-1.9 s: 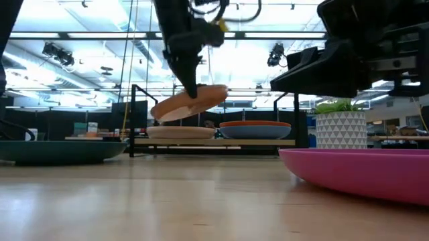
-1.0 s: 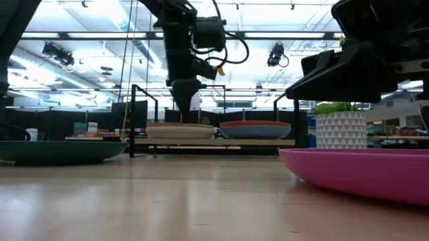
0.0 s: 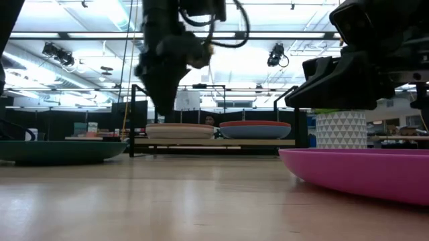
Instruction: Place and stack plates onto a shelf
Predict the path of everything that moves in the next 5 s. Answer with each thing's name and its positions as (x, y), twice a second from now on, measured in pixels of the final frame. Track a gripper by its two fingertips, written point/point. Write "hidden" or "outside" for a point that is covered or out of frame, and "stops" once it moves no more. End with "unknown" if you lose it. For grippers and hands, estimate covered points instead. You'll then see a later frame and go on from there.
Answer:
dark green plate: (59, 152) (58, 152) (57, 152) (99, 127) (166, 92) (221, 81) (241, 86) (245, 103) (251, 108) (252, 114) (253, 122)
robot's left gripper: (163, 117)/(168, 116) (109, 135)/(114, 141) (86, 151)/(89, 156) (61, 134)/(61, 134) (161, 65)/(160, 65) (227, 73)/(227, 73) (228, 86)/(228, 86) (220, 104)/(219, 104) (216, 113)/(216, 113) (227, 116)/(227, 116) (232, 111)/(227, 115)
robot's right gripper: (289, 104)/(286, 104) (288, 101)/(285, 101) (289, 103)/(286, 102) (289, 103)/(286, 102) (288, 101)/(285, 101) (289, 102)/(287, 101) (306, 102)/(304, 101) (297, 86)/(296, 85) (285, 86)/(285, 85) (278, 89)/(278, 88) (278, 89)/(278, 88)

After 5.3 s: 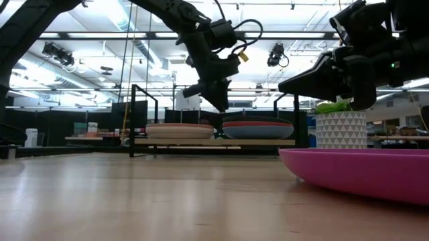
pink plate: (365, 174) (365, 174) (365, 174) (365, 174) (365, 174) (365, 174) (365, 174) (362, 167) (346, 130) (330, 92) (303, 92)
robot's left gripper: (227, 109)/(224, 111) (229, 118)/(228, 119) (227, 121)/(226, 121) (226, 104)/(226, 104) (203, 114)/(202, 113) (209, 119)/(208, 119) (273, 70)/(270, 72) (301, 82)/(288, 94) (314, 153)/(296, 179) (295, 136)/(295, 136) (226, 67)/(226, 67)
robot's right gripper: (278, 89)/(278, 88) (278, 88)/(278, 88) (278, 88)/(278, 88) (282, 91)/(282, 90) (283, 91)/(283, 90) (282, 94)/(281, 93) (290, 113)/(289, 111) (294, 115)/(292, 113) (294, 115)/(293, 113) (295, 83)/(294, 81) (301, 73)/(302, 72)

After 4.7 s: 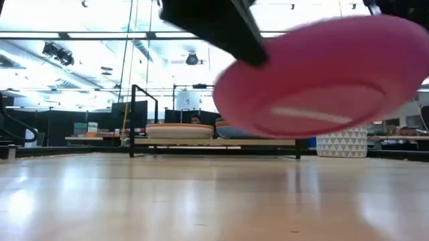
pink plate: (323, 78) (289, 102) (260, 104) (243, 81) (244, 96) (253, 108) (254, 112) (255, 116) stops
robot's left gripper: (265, 65)/(265, 65) (246, 74)/(246, 74) (219, 77)/(219, 77) (230, 84)/(230, 84) (239, 91)/(239, 91) (244, 107)/(243, 108) (250, 99)/(250, 102) (242, 111)/(240, 110) (219, 74)/(218, 73) (203, 51)/(201, 50) (188, 48)/(179, 46)
robot's right gripper: (299, 77)/(299, 75) (309, 78)/(311, 77) (314, 80)/(315, 79) (312, 74)/(310, 74) (314, 81)/(312, 81) (316, 83)/(313, 83) (316, 86)/(314, 86) (322, 87)/(320, 87) (310, 110)/(306, 109) outside/(401, 137) outside

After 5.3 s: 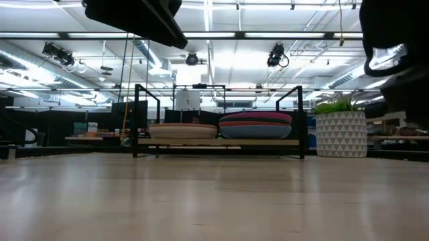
pale green plate: hidden (416, 147) (359, 106) (342, 93) (333, 80) (323, 72) (288, 84) (220, 77) (192, 96) (184, 111) (186, 114)
robot's left gripper: (185, 44)/(175, 41) (187, 49)/(173, 52) (212, 87)/(196, 105) (253, 94)/(240, 119) (263, 90)/(256, 102) (261, 93)/(257, 101) (246, 99)/(242, 106) (195, 71)/(194, 76) (183, 101)/(183, 104) (179, 111)/(178, 114) (184, 111)/(184, 115)
robot's right gripper: outside outside (350, 144)/(350, 144) (331, 142)/(331, 142) (314, 136)/(314, 137) (306, 121)/(306, 127) (287, 57)/(287, 63) (299, 28)/(299, 34) (299, 35)/(298, 41) stops

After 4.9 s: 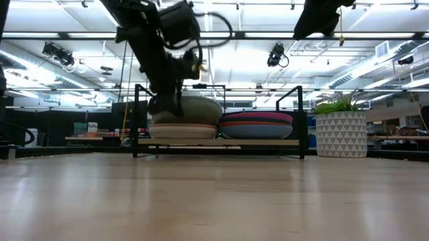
pale green plate: (187, 112) (182, 125) stops
robot's left gripper: (182, 113)/(182, 117) (173, 110)/(173, 116) (190, 84)/(190, 85) (162, 62)/(160, 60) (135, 46)/(131, 42) (117, 35)/(111, 31) (101, 15)/(92, 9) (100, 32)/(91, 25) stops
robot's right gripper: (298, 33)/(297, 39) (297, 32)/(296, 37) (305, 32)/(303, 36) (318, 53)/(316, 57) (320, 61)/(318, 65) stops

